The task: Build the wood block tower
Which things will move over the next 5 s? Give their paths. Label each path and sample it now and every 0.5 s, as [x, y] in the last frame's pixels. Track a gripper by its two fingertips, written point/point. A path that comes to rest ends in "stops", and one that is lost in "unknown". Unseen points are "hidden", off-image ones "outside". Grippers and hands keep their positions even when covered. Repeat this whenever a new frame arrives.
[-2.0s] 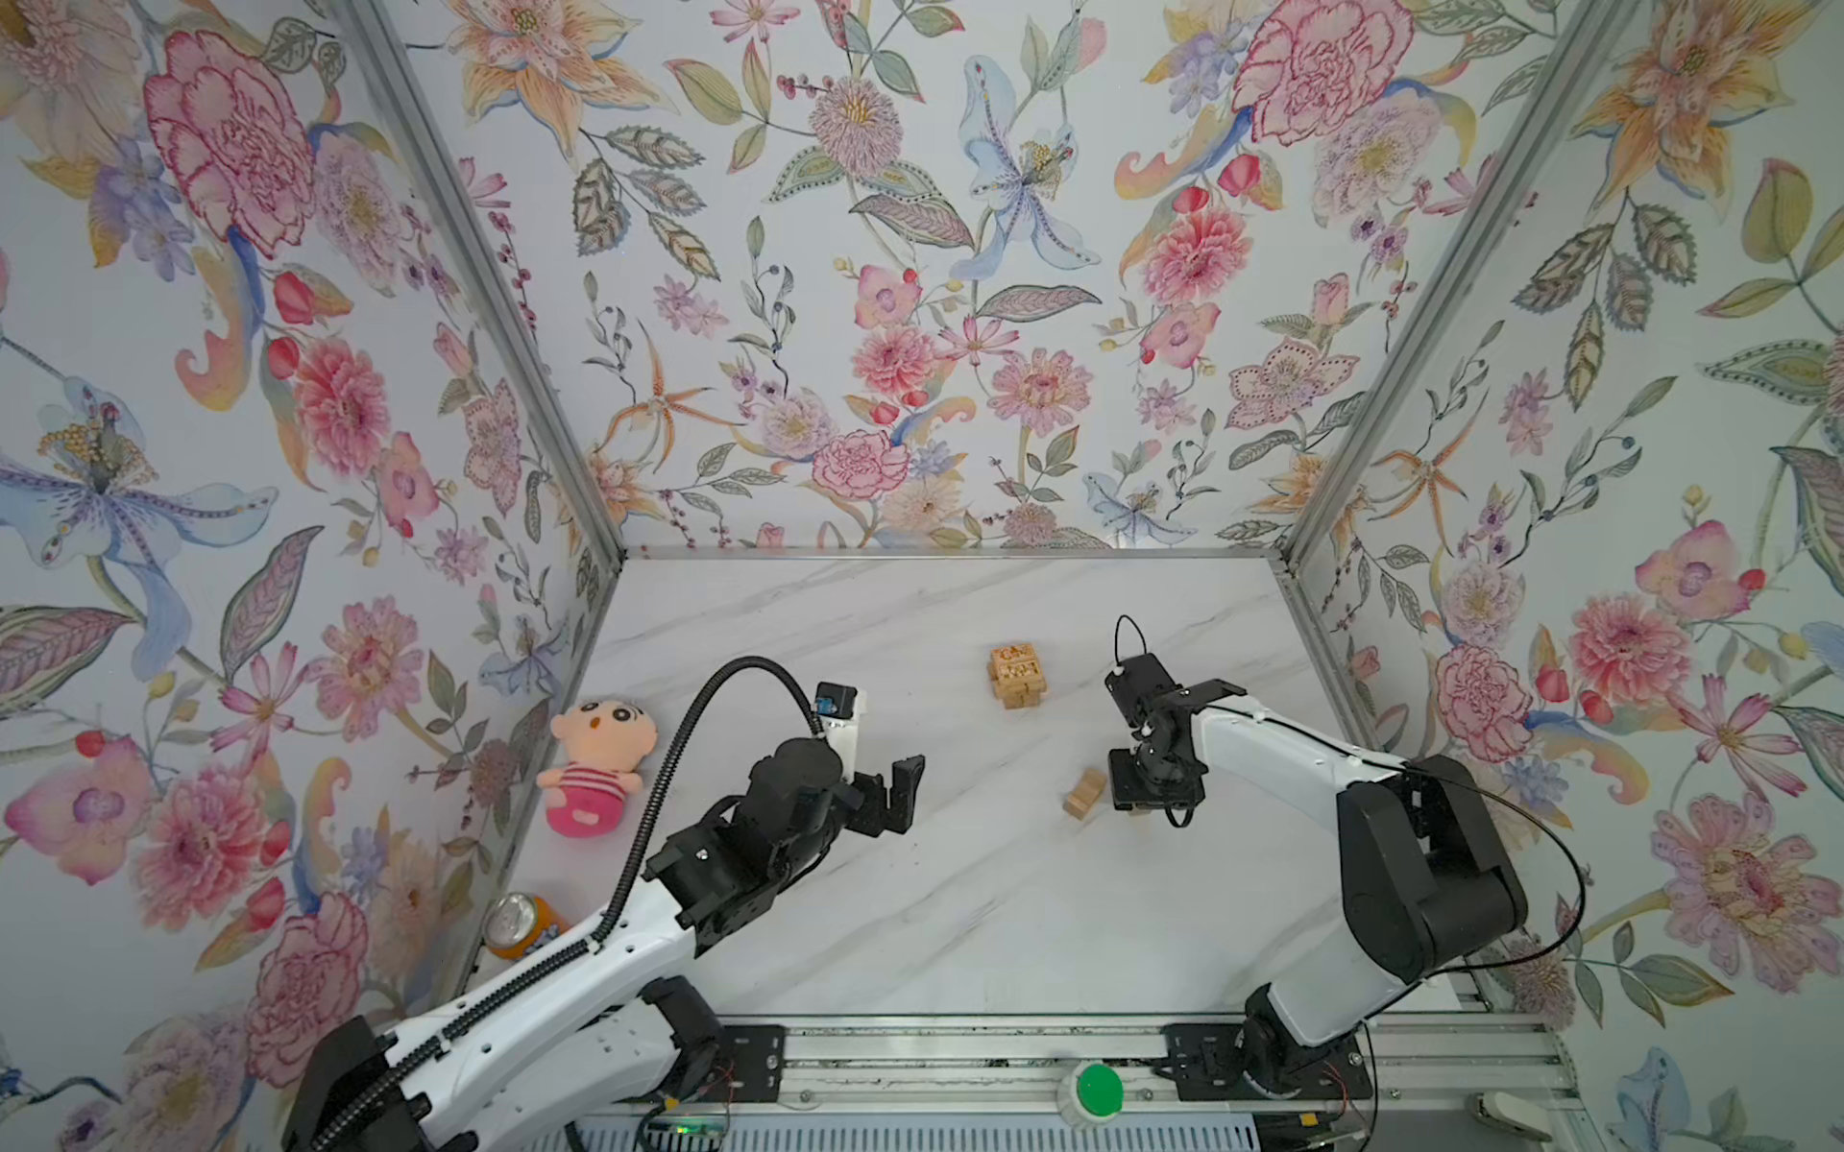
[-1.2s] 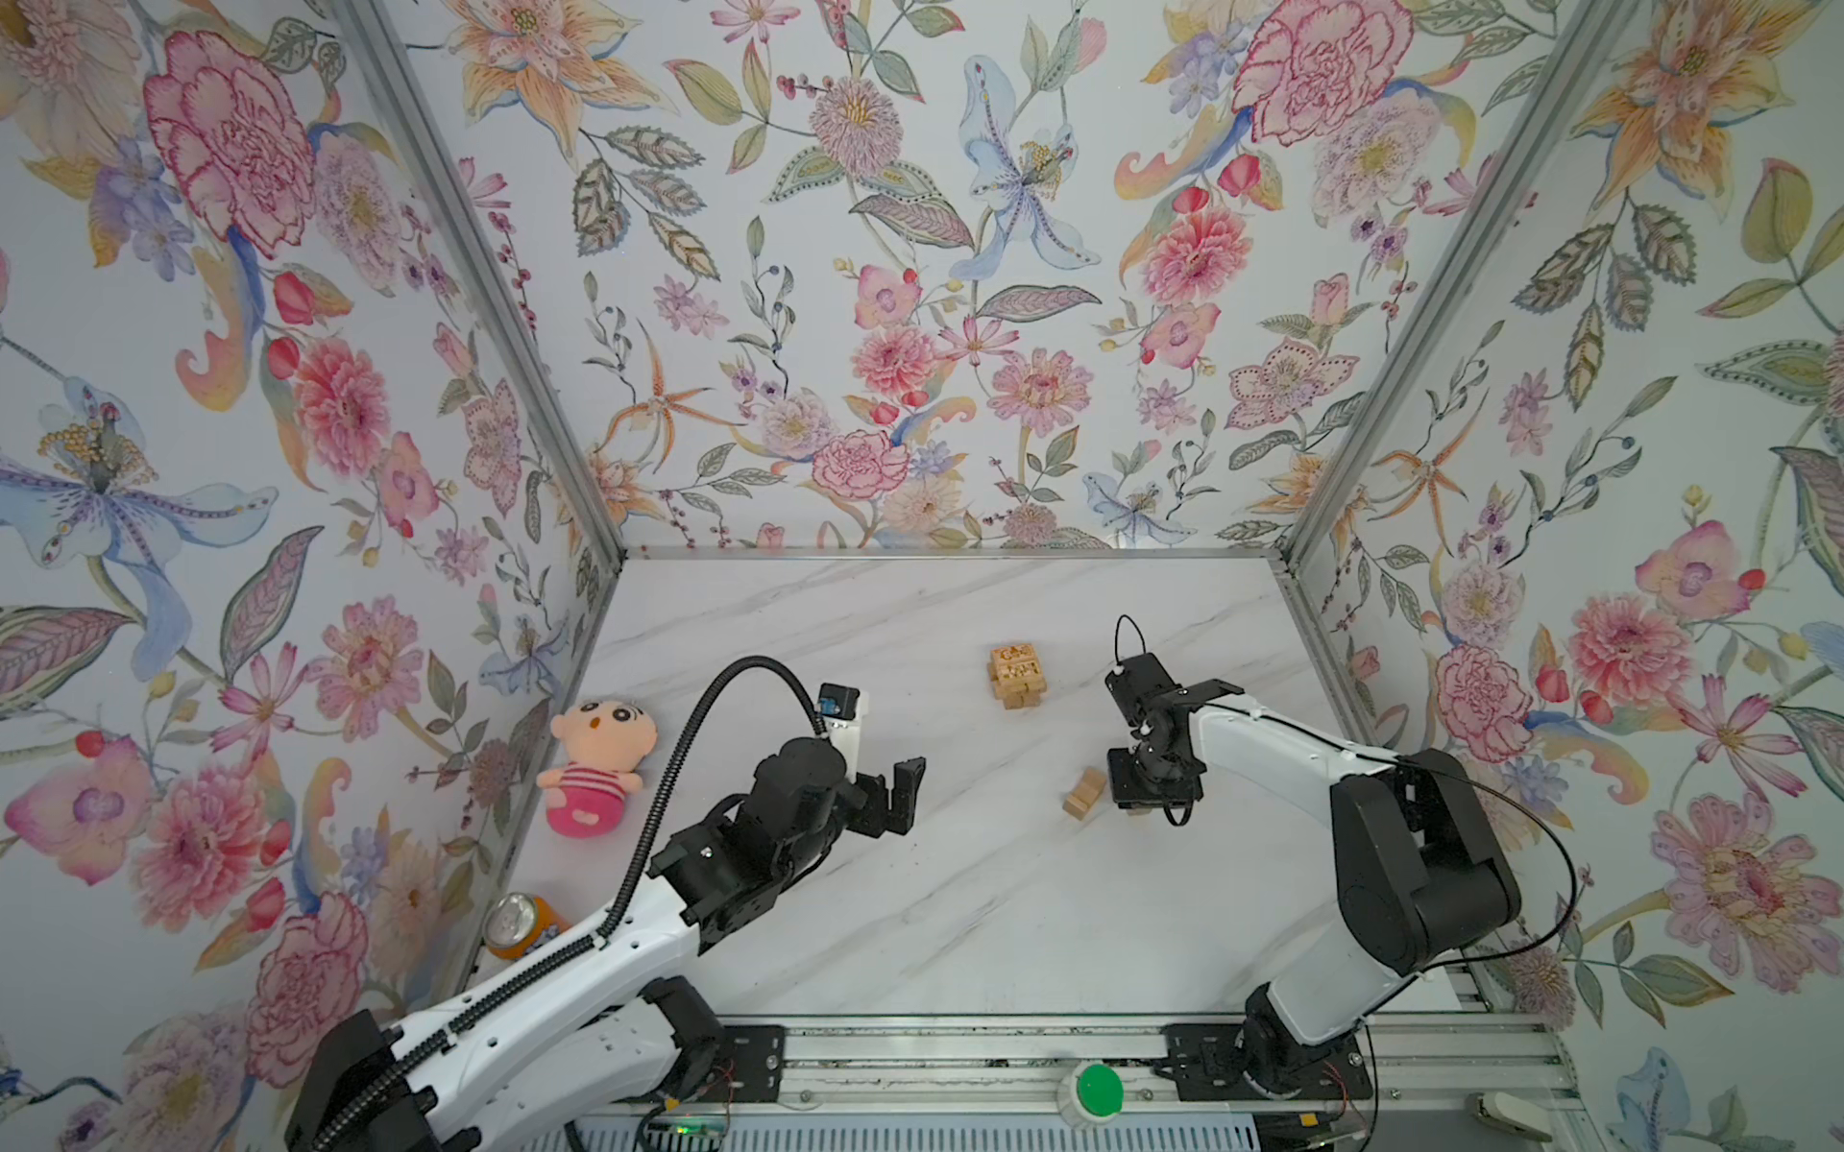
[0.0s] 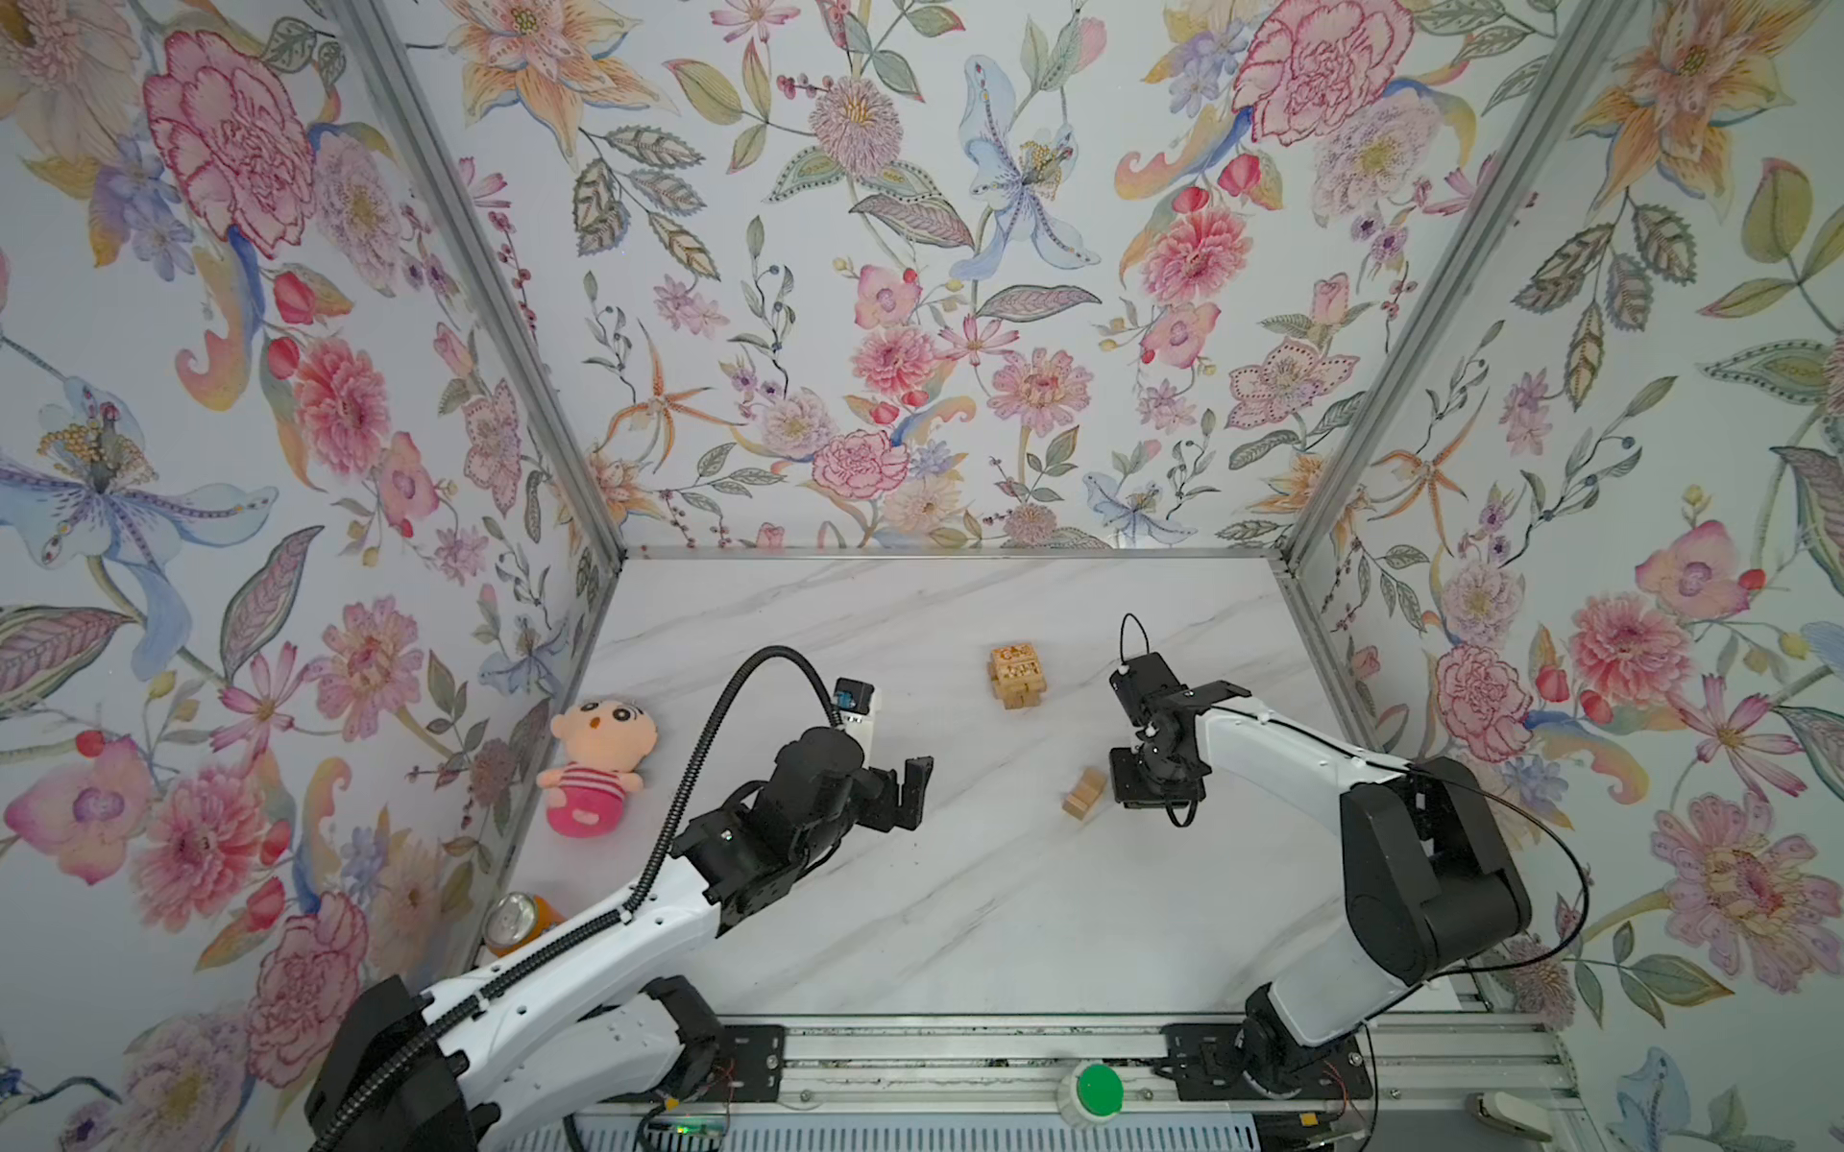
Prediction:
robot's left gripper: [856, 744]/[931, 763] [865, 737]/[939, 758] [878, 720]/[952, 744] [860, 707]/[933, 725] [849, 703]/[921, 719] [841, 707]/[914, 722] [837, 708]/[909, 722] [835, 709]/[907, 724] [833, 709]/[904, 723] [831, 707]/[903, 721] [831, 747]/[901, 762]
robot's right gripper: [1129, 800]/[1150, 800] [1118, 753]/[1139, 752] [1077, 707]/[1098, 705] [1025, 666]/[1045, 663] [1004, 668]/[1023, 664] [1005, 673]/[1024, 669] [1006, 672]/[1026, 669] [1006, 673]/[1027, 669] [1000, 671]/[1031, 665] [1005, 650]/[1043, 644] [1054, 709]/[1113, 702]

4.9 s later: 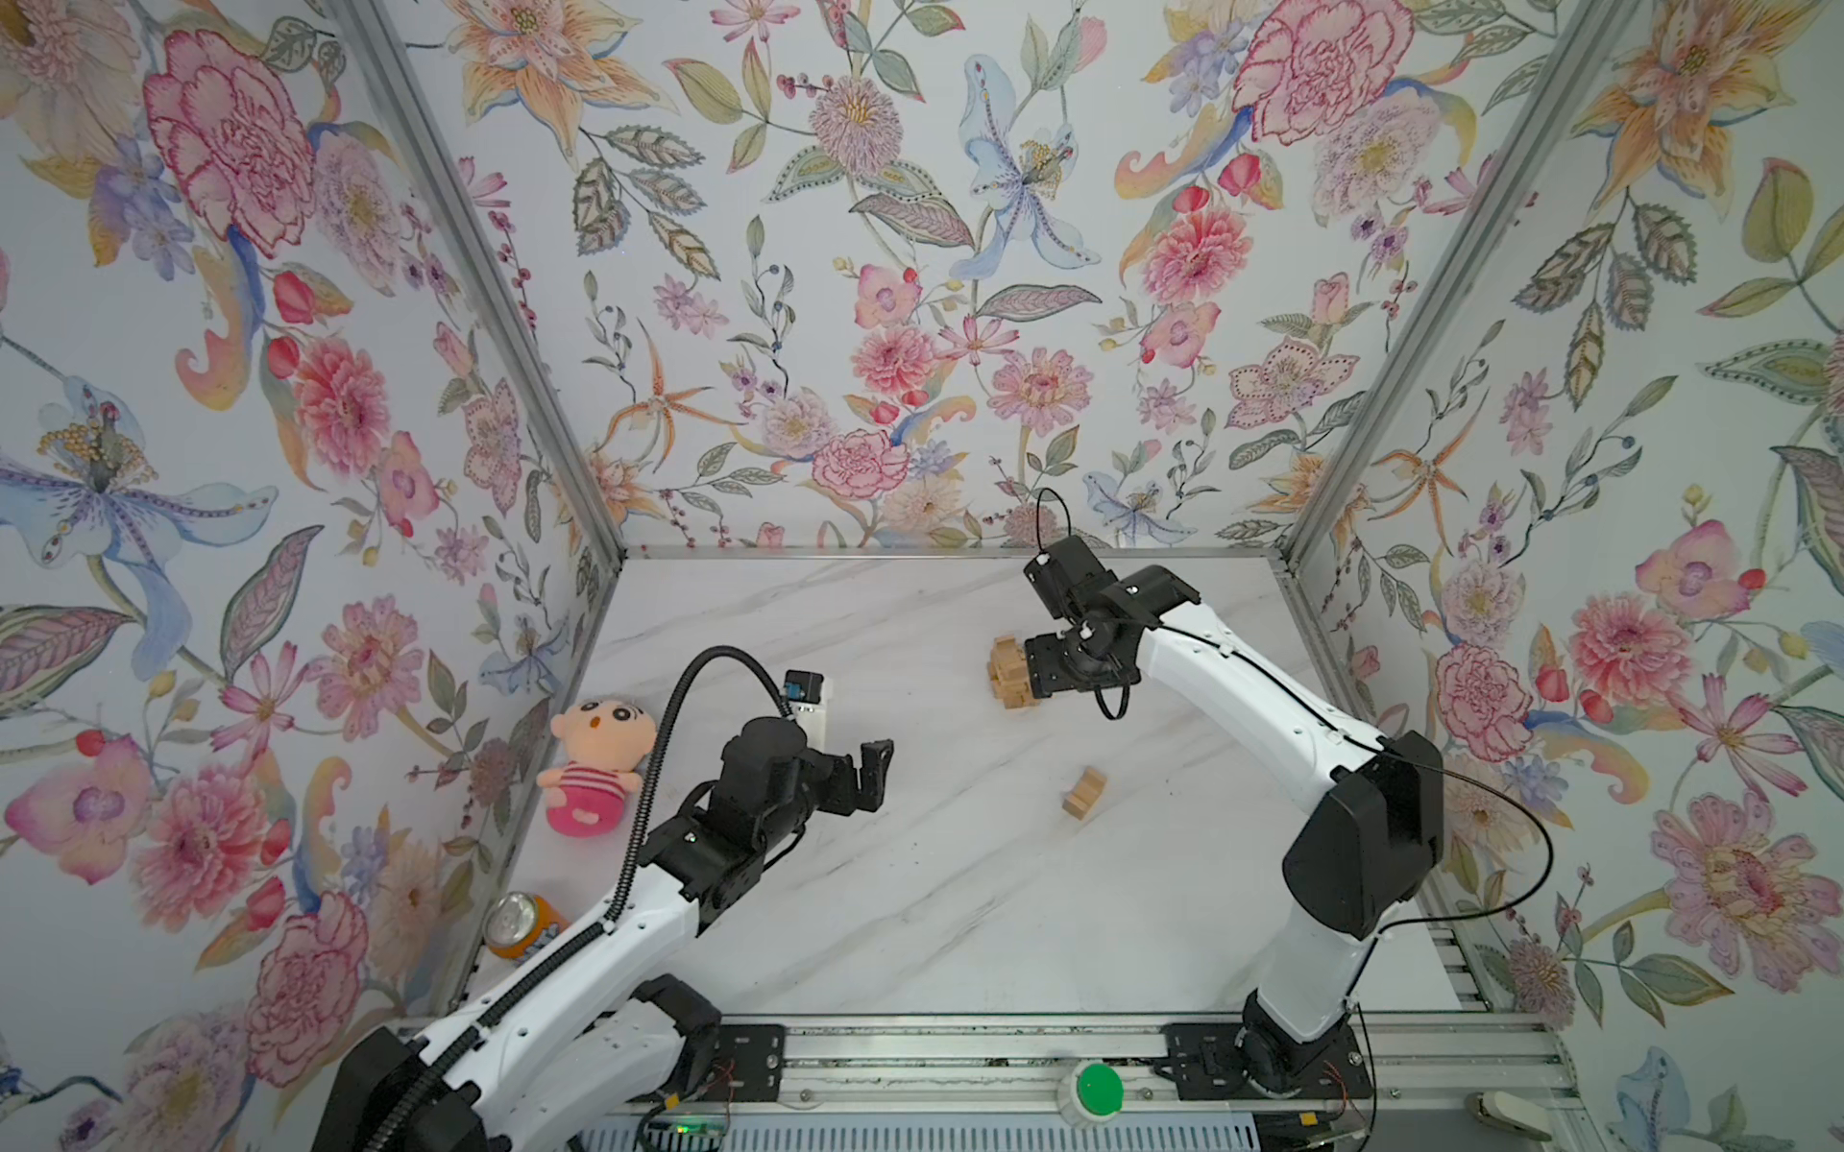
robot's left gripper: [822, 736]/[893, 748] [868, 805]/[937, 831] [864, 811]/[934, 836] [857, 799]/[926, 824] [863, 798]/[930, 823] [864, 793]/[931, 818] [859, 790]/[927, 814] [862, 787]/[931, 810] [862, 783]/[931, 806] stops
robot's right gripper: [1042, 680]/[1100, 672] [1069, 775]/[1127, 776] [1060, 767]/[1120, 776] [1056, 783]/[1112, 791] [1066, 796]/[1116, 804] [1075, 799]/[1121, 805] [1071, 809]/[1111, 812] [1082, 804]/[1116, 807] stops

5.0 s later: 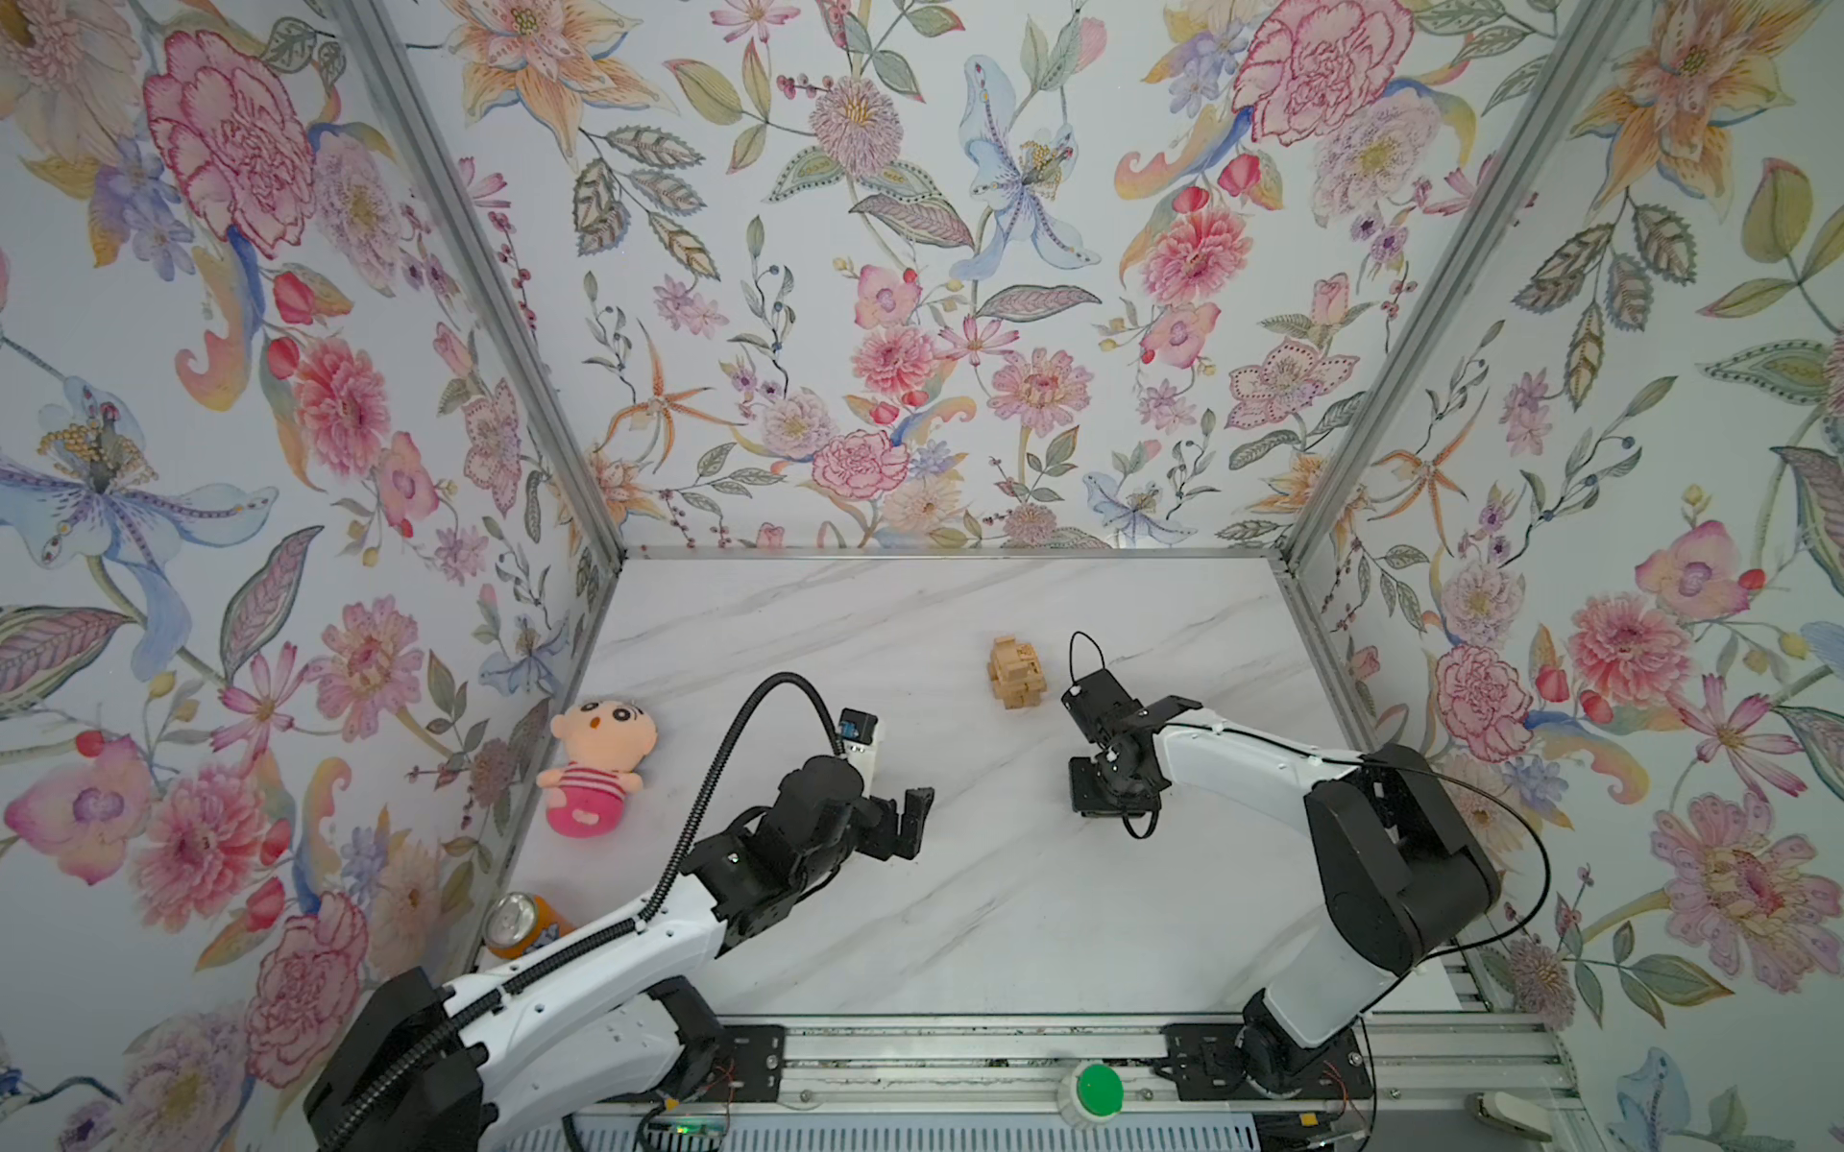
robot's left gripper: [861, 773]/[931, 794] [868, 749]/[940, 770] [856, 722]/[928, 738] [855, 712]/[927, 728] stops
robot's right gripper: [1087, 806]/[1108, 807] [1084, 728]/[1105, 727] [1055, 689]/[1073, 687] [1042, 671]/[1060, 668] [1036, 666]/[1054, 662] stops

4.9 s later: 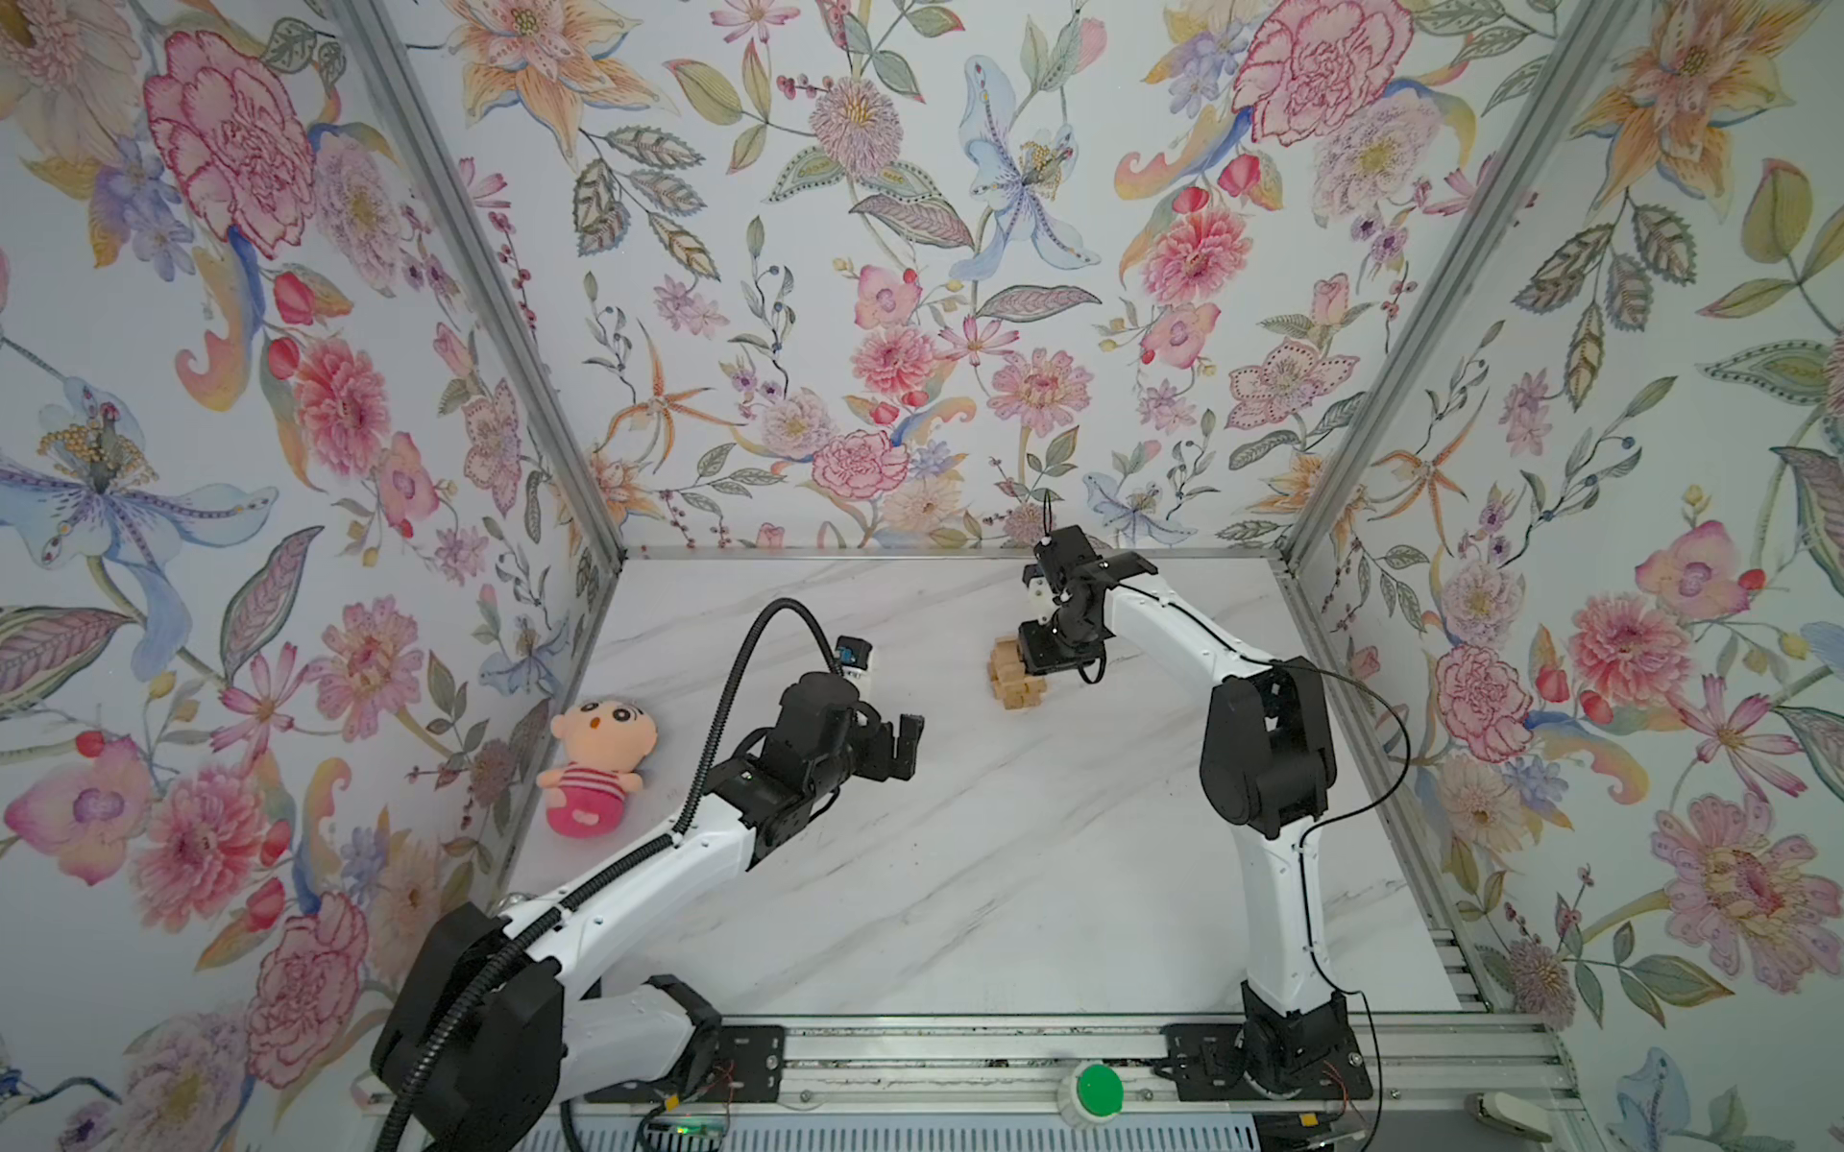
robot's left gripper: [850, 707]/[921, 722] [850, 706]/[921, 721] [849, 704]/[920, 719] [847, 701]/[919, 717] [844, 697]/[916, 713] [831, 703]/[903, 718] [828, 705]/[900, 719] [828, 707]/[899, 721] [827, 706]/[898, 720] [826, 706]/[898, 720] [777, 689]/[856, 693]
robot's right gripper: [1024, 669]/[1050, 665] [1022, 662]/[1049, 657] [1021, 654]/[1050, 649] [1004, 648]/[1065, 640] [988, 652]/[1049, 645] [989, 664]/[1046, 658] [993, 663]/[1042, 657] [994, 664]/[1040, 658] [995, 662]/[1038, 657] [987, 654]/[1048, 644] [1055, 624]/[1126, 614]

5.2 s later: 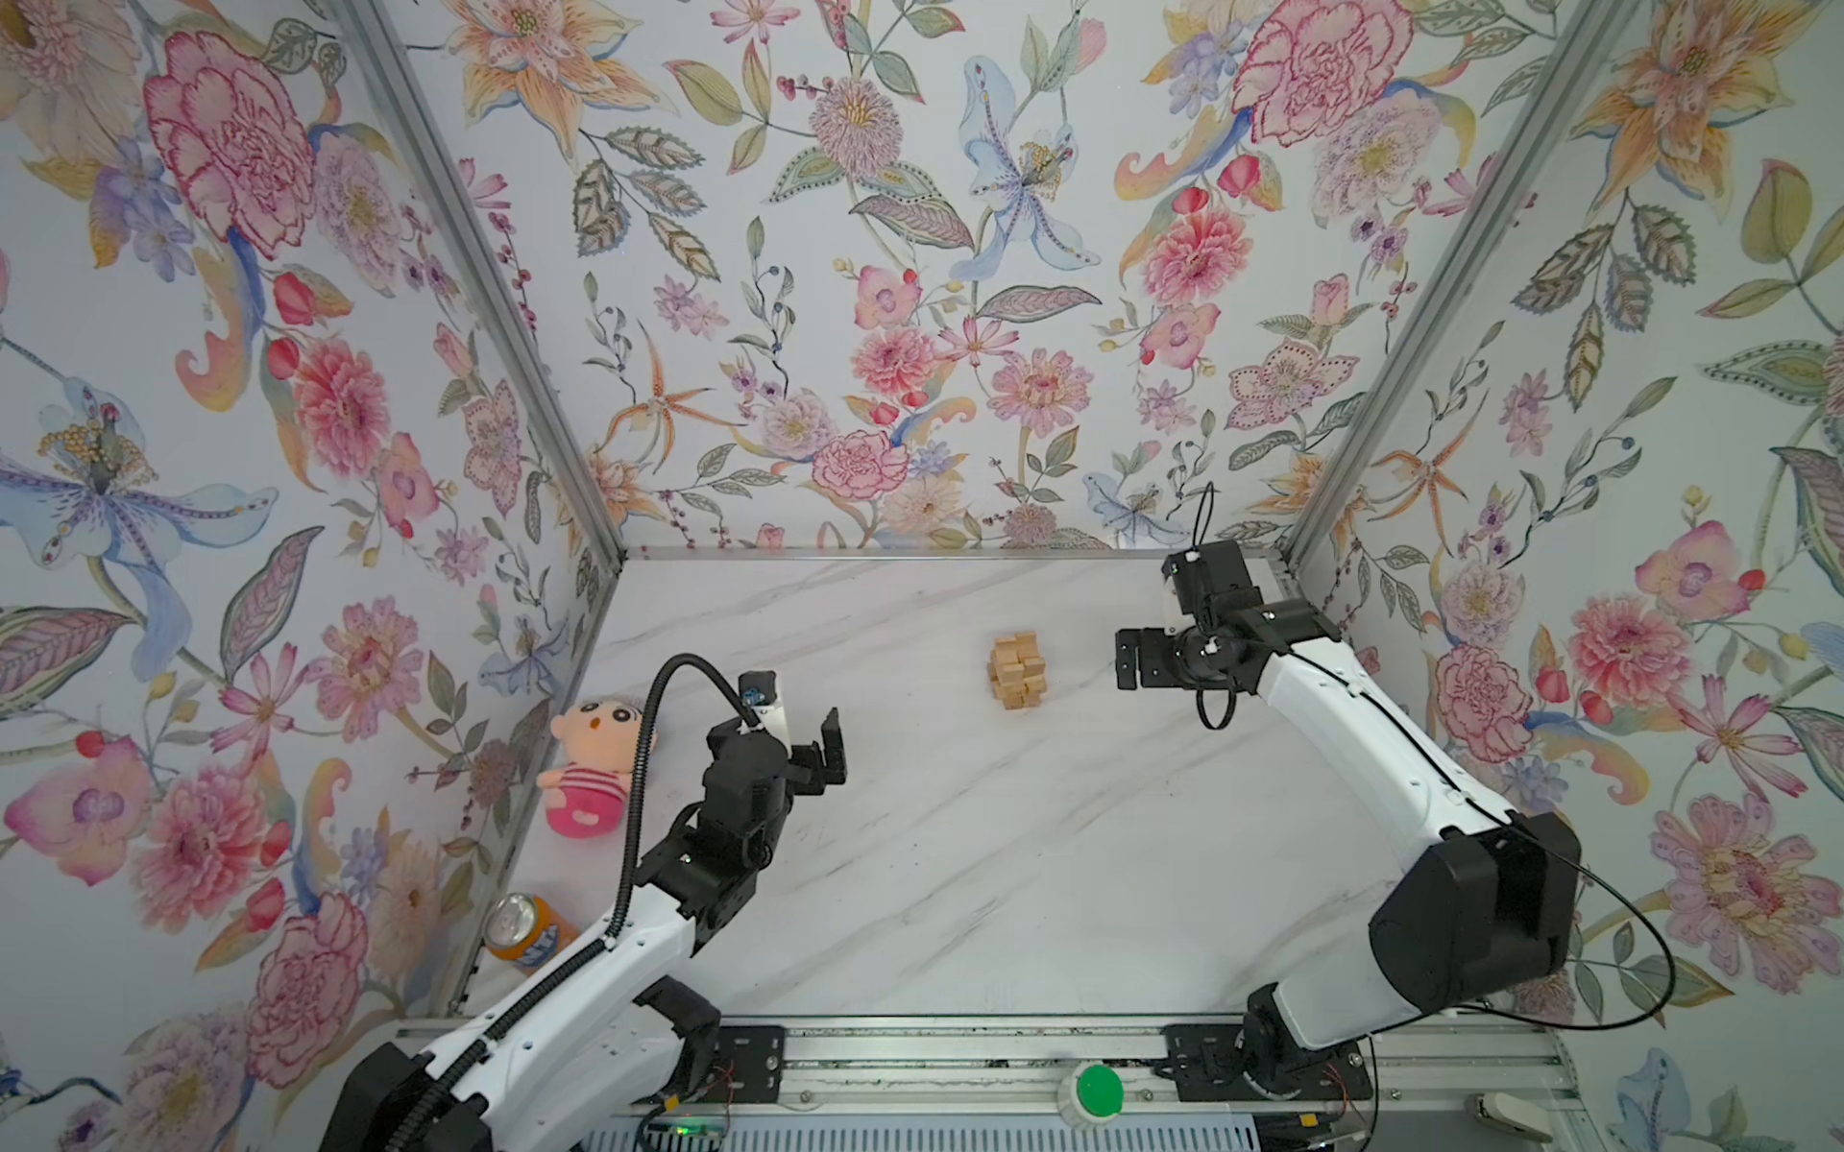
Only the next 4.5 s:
robot's left gripper: [756, 712]/[835, 712] [720, 712]/[802, 716] [681, 701]/[760, 702] [656, 719]/[734, 713] stops
robot's right gripper: [1117, 666]/[1192, 666] [1180, 755]/[1259, 772] [1207, 740]/[1281, 766] [1213, 719]/[1285, 743] [1211, 719]/[1285, 738] [1178, 703]/[1252, 708] stops

